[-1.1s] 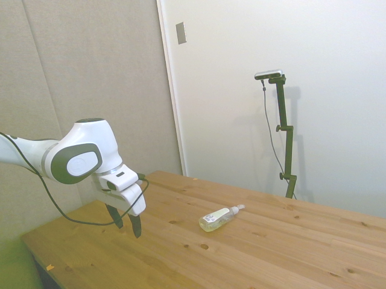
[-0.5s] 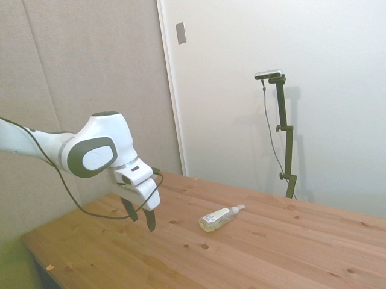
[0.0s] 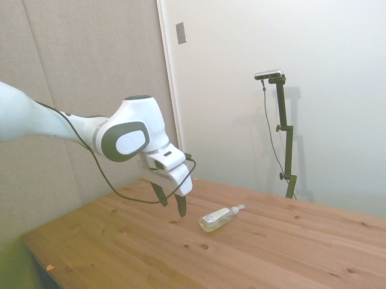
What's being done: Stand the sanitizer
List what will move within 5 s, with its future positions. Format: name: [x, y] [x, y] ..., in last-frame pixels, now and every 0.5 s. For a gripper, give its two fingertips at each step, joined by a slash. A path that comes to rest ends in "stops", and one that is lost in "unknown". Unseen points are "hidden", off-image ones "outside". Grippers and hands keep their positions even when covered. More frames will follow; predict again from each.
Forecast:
clear sanitizer pump bottle: [219, 219] [219, 219] [219, 219] [219, 219] [219, 219] [219, 219] [219, 213] [219, 204] [218, 195] [222, 191] [228, 190]
gripper: [182, 213]/[166, 204] [203, 208]/[186, 199] [233, 200]/[219, 190] [237, 206]/[224, 197] [242, 215]/[229, 206] [240, 216]/[228, 207] [236, 214]/[231, 209] [235, 203]/[232, 202] [229, 181]/[227, 179] [229, 176]/[228, 175] [232, 174]/[230, 172]

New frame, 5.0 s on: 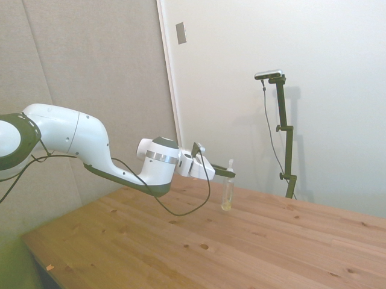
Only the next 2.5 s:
clear sanitizer pump bottle: [228, 190] [233, 193] stops
gripper: [232, 174]/[230, 172] [238, 178]/[237, 177] [237, 179]/[236, 178] [237, 181]/[233, 176] [214, 186]/[206, 178] [170, 206]/[161, 197]

